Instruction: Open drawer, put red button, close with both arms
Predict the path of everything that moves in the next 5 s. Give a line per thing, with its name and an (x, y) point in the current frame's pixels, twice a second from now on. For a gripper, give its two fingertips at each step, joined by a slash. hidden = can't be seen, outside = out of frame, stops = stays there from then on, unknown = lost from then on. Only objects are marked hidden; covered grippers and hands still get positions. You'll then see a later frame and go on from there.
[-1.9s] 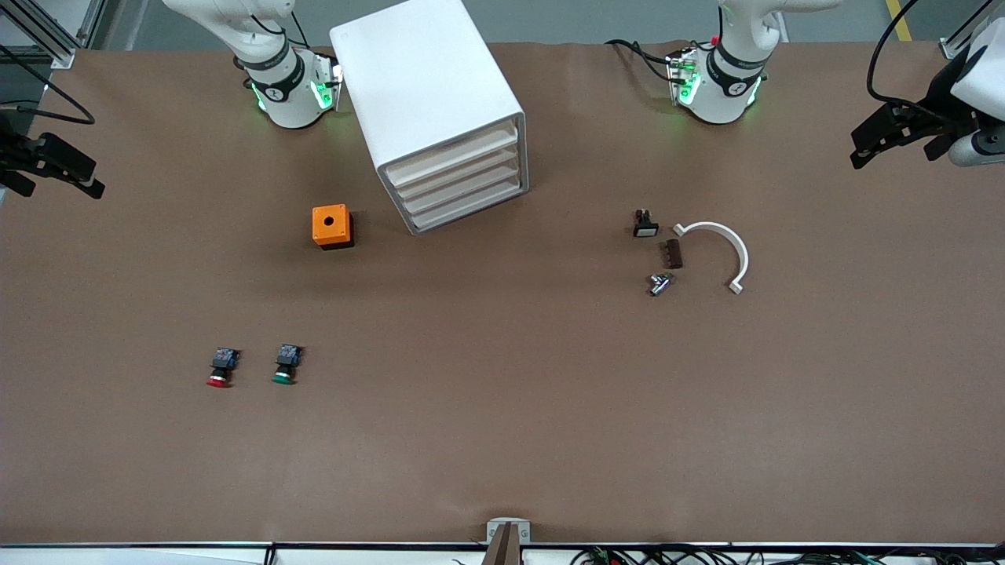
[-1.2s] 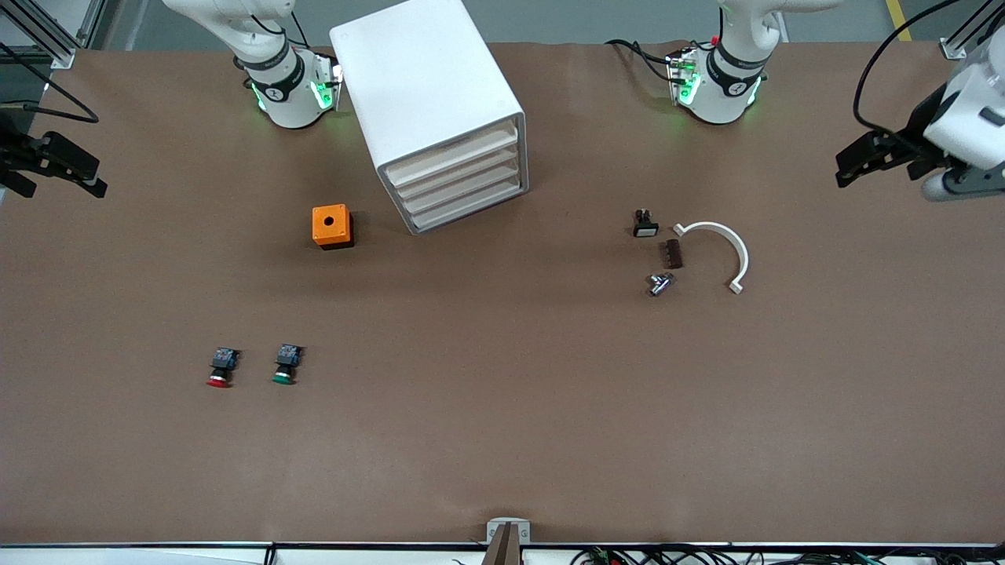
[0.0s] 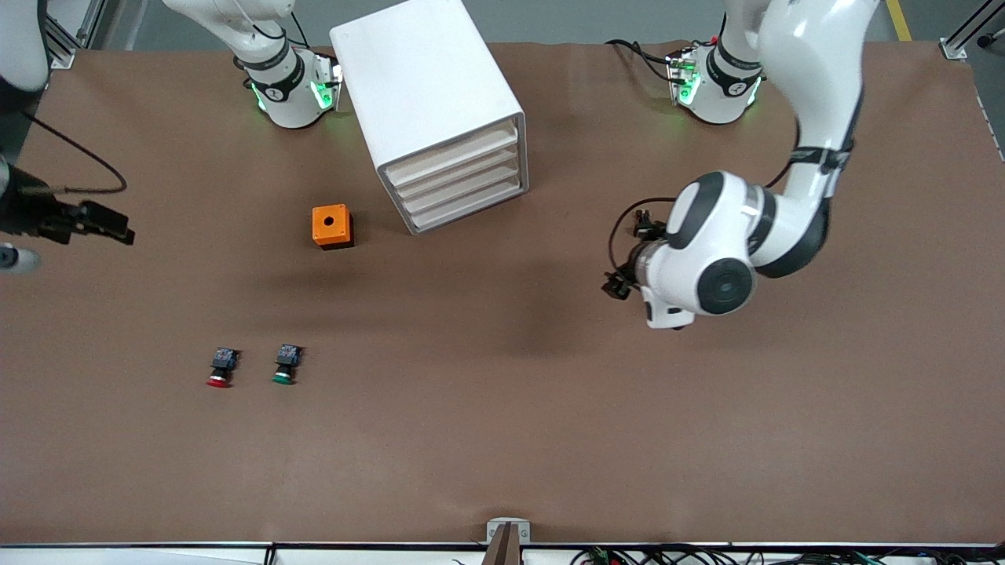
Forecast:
red push button: (223, 367) (223, 367) (223, 367) (223, 367) (223, 367) (220, 367) (209, 353) (274, 291) (376, 236) (444, 212) (476, 218)
white cabinet drawer: (441, 135) (441, 135) (441, 135) (441, 135) (441, 135) (451, 153) (469, 186) (475, 202) stops
robot's left gripper: (609, 275)/(638, 238) (538, 254)/(541, 212) (498, 227)/(492, 194) (471, 185)/(466, 171) (467, 175)/(465, 167) (467, 173)/(465, 169) (502, 231)/(501, 226) (519, 257)/(517, 240) (590, 323)/(584, 284) (674, 365)/(673, 319) (675, 352)/(698, 309)
robot's right gripper: (71, 238)/(130, 239) (100, 302)/(152, 307) (148, 343)/(193, 349) (189, 359)/(229, 366) (199, 356)/(238, 363) (215, 359)/(231, 362) (200, 348)/(217, 352) (261, 269)/(280, 280) (383, 219)/(399, 233) (449, 200)/(461, 215) (479, 207)/(488, 222)

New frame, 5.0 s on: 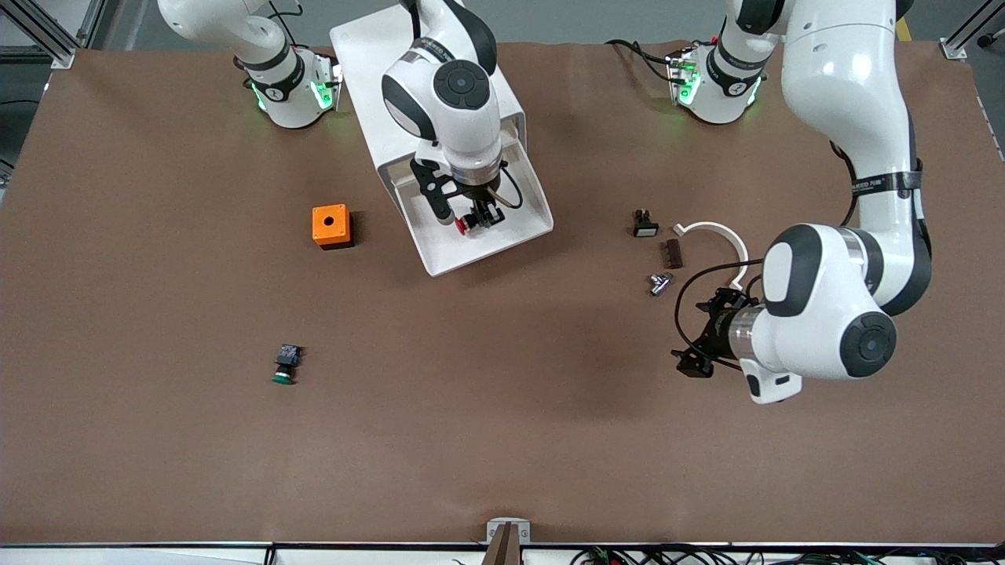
white cabinet drawer: (474, 204) (474, 204) (474, 204) (472, 201) (457, 168) (441, 135) stops
robot's left gripper: (675, 352)/(698, 309) (632, 335)/(671, 309) (539, 314)/(582, 297) (488, 274)/(528, 259) (457, 235)/(496, 218) (442, 204)/(479, 186) (446, 211)/(481, 191) (530, 304)/(566, 277) (656, 326)/(698, 295) (767, 294)/(820, 266) (853, 232)/(917, 214)
robot's right gripper: (479, 207)/(488, 222) (479, 200)/(494, 226) (425, 213)/(467, 236) (267, 271)/(321, 274) (142, 277)/(201, 275) (69, 270)/(130, 268) (87, 266)/(147, 265) (70, 262)/(133, 261) (67, 244)/(131, 242) (53, 221)/(119, 220) (60, 215)/(124, 215)

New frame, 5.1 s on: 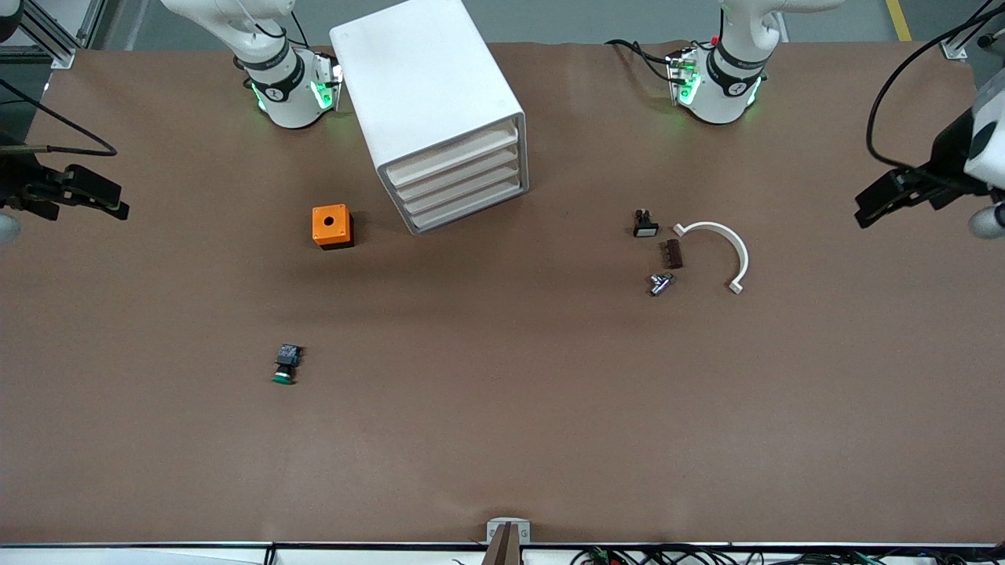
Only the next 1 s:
robot's left gripper: (862, 221)/(928, 204) (856, 167)/(921, 154) (848, 161)/(914, 149)

